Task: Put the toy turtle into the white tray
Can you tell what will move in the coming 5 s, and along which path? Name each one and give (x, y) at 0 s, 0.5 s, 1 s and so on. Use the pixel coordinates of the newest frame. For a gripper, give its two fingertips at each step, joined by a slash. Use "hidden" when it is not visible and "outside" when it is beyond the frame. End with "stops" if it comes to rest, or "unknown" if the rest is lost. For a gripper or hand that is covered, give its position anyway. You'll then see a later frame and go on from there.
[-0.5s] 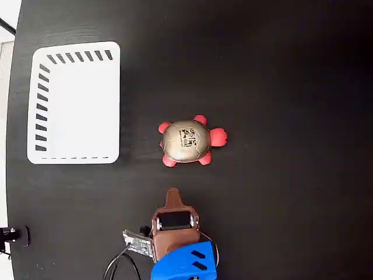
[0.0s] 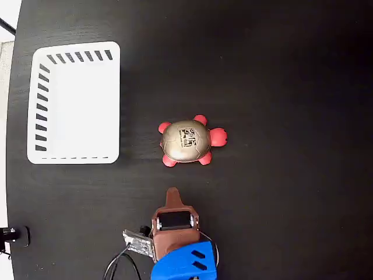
brown gripper on blue arm: (173, 188)/(173, 191) (171, 185)/(172, 188) (170, 181)/(171, 185) (183, 162)/(183, 169) (184, 139)/(184, 167) (181, 112)/(183, 166) (180, 107)/(182, 165) (180, 112)/(182, 165) (184, 113)/(186, 164) (185, 118)/(187, 163) (189, 123)/(191, 165)

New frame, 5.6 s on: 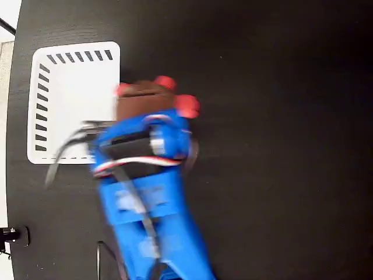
toy turtle with gold shell and red limbs: (153, 106) (88, 96) (72, 95) (74, 97) (78, 94) (80, 92) stops
brown gripper on blue arm: (142, 83)/(152, 127) (76, 75)/(93, 117) (60, 75)/(78, 114) (59, 77)/(78, 117) (56, 77)/(77, 123) (53, 77)/(76, 128) (50, 84)/(74, 131) (91, 96)/(103, 121) (147, 132)/(149, 139) (172, 172)/(172, 176) (177, 189)/(177, 192)

